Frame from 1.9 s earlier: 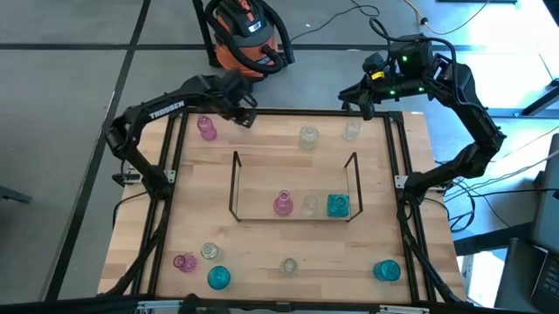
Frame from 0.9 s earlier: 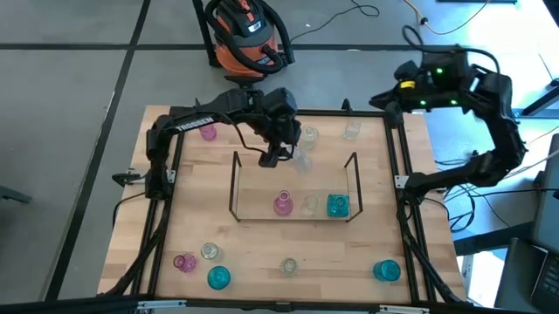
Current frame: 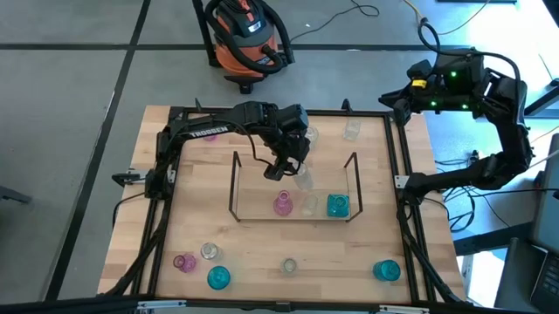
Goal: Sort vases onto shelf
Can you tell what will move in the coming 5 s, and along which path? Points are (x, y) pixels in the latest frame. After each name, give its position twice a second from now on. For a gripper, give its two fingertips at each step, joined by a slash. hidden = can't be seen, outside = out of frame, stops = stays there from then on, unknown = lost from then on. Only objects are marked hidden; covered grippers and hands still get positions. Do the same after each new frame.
robot's left gripper: (301, 165)/(297, 173) (304, 166)/(299, 174) (306, 169)/(303, 177) (306, 172)/(303, 180) (307, 171)/(303, 180) (309, 173)/(305, 182) (310, 172)/(305, 183) (309, 161)/(305, 173) (282, 139)/(283, 148) (240, 96)/(245, 102) (201, 117)/(210, 120)
robot's right gripper: (379, 99)/(381, 98) (379, 99)/(381, 98) (380, 104)/(382, 102) (381, 105)/(383, 104) (381, 105)/(383, 104) (381, 105)/(383, 104) (381, 105)/(383, 104) (381, 105)/(383, 104) (377, 104)/(379, 102) (363, 103)/(365, 101) (351, 102)/(353, 99)

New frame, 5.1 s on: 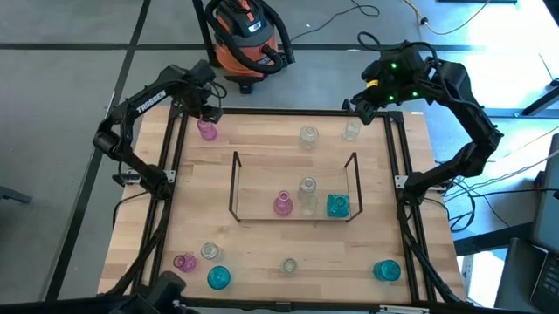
pink glass vase: (207, 128) (207, 128) (207, 129) (208, 131) (212, 133) (233, 130) (271, 150) (278, 169) (284, 185) stops
robot's left gripper: (201, 119)/(209, 121) (200, 113)/(208, 116) (193, 113)/(201, 116) (197, 123)/(204, 126) (204, 131)/(205, 131) (226, 113)/(227, 113) (265, 148)/(266, 149) (276, 168)/(277, 168) (281, 174)/(282, 175) stops
robot's right gripper: (351, 102)/(353, 99) (350, 104)/(352, 102) (350, 105)/(352, 103) (350, 106)/(351, 104) (349, 107)/(351, 105) (348, 110)/(349, 108) (355, 119)/(356, 117) (363, 120)/(364, 118) (376, 118)/(377, 116) stops

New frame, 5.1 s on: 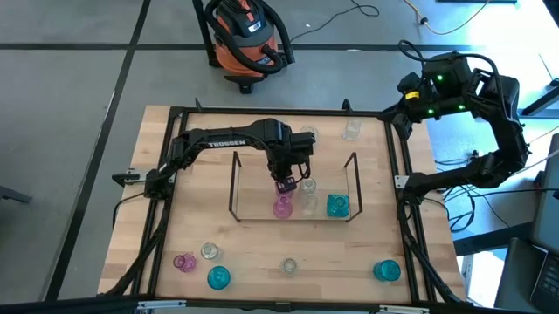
small clear glass vase: (211, 252) (211, 252) (211, 252) (211, 252) hidden hidden hidden (210, 247) (235, 195) (271, 159) (293, 156)
robot's left gripper: (282, 177)/(283, 178) (282, 176)/(283, 180) (281, 172)/(284, 179) (271, 161)/(276, 169) (228, 203)/(235, 210) (198, 244)/(205, 248) (203, 250)/(209, 254) (208, 247)/(210, 248) (220, 191)/(221, 192) (265, 150)/(266, 151) (298, 150)/(298, 151)
robot's right gripper: (378, 118)/(379, 116) (378, 118)/(379, 116) (378, 118)/(379, 116) (378, 118)/(379, 116) (371, 117)/(372, 114) (362, 119)/(363, 116) stops

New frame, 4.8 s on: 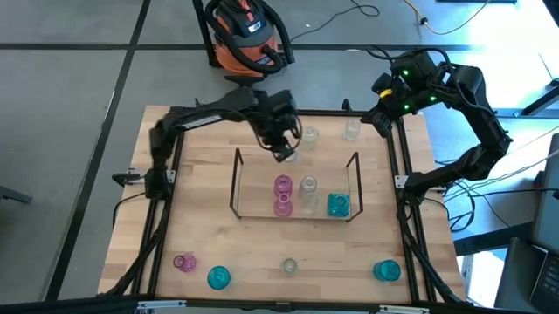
small clear glass vase: (289, 154) (298, 159) (300, 159) (301, 163) (302, 165) stops
robot's left gripper: (286, 152)/(286, 153) (294, 154)/(294, 155) (297, 155)/(297, 156) (297, 159)/(298, 161) (299, 161)/(300, 163) (300, 160)/(300, 162) (299, 157)/(301, 163) (302, 155)/(305, 161) (304, 145)/(308, 151) (283, 133)/(287, 139) (276, 139)/(279, 147)
robot's right gripper: (362, 121)/(363, 119) (362, 119)/(364, 117) (360, 120)/(361, 118) (346, 154)/(347, 152) (341, 159)/(343, 158) (345, 156)/(346, 154) (346, 156)/(347, 154) (347, 156)/(348, 154) (349, 153)/(350, 151) (364, 154)/(367, 151) (412, 205)/(411, 202)

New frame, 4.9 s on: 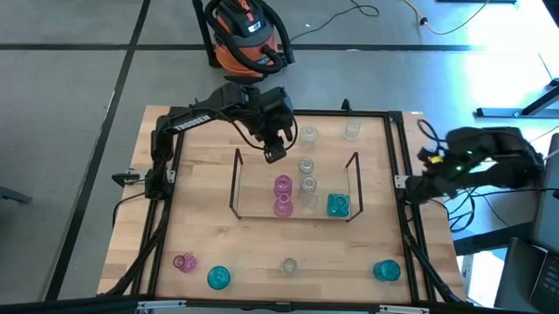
teal glass vase: (386, 270) (386, 270) (386, 270) (385, 270) (383, 268) (382, 259) (382, 242) (380, 223) (372, 193) (363, 169) (351, 174)
robot's left gripper: (279, 141)/(282, 148) (267, 138)/(271, 145) (262, 131)/(267, 139) (262, 130)/(267, 138) (263, 133)/(267, 141) (263, 134)/(267, 142) (264, 131)/(269, 139) (264, 132)/(269, 140) (265, 130)/(270, 138) (269, 125)/(274, 132) (270, 122)/(275, 130)
robot's right gripper: (409, 201)/(408, 198) (404, 231)/(401, 225) (400, 253)/(399, 246) (390, 275)/(390, 268) (387, 276)/(387, 269) (385, 263)/(386, 255) (376, 241)/(379, 235) (384, 228)/(386, 223) (391, 220)/(390, 215) (369, 166)/(370, 161) (342, 163)/(343, 159)

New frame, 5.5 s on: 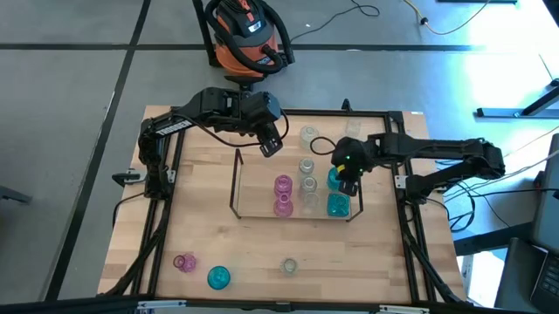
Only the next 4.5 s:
robot's right gripper: (336, 177)/(338, 172) (338, 180)/(339, 176) (338, 182)/(339, 178) (339, 185)/(339, 180) (339, 189)/(340, 183) (339, 191)/(340, 182) (335, 183)/(337, 173) (316, 121)/(323, 116) (311, 123)/(319, 119) (310, 129)/(318, 126)

